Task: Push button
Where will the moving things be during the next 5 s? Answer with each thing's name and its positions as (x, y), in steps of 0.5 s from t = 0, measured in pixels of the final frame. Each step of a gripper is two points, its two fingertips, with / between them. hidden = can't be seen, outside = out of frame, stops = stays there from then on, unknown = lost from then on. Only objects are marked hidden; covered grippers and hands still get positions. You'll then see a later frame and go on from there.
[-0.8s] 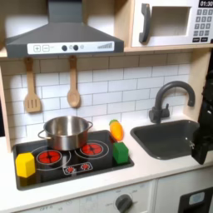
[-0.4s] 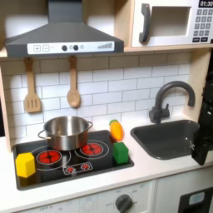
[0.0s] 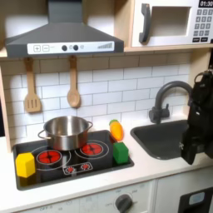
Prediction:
gripper: (188, 160)/(206, 153) (172, 154)/(181, 151) (156, 139)/(156, 138) (138, 114)/(138, 114) (121, 93)/(121, 93) (107, 78)/(107, 78) (98, 66)/(98, 66) (84, 56)/(84, 56) (73, 48)/(73, 48) (81, 50)/(81, 50) (78, 51)/(78, 51)

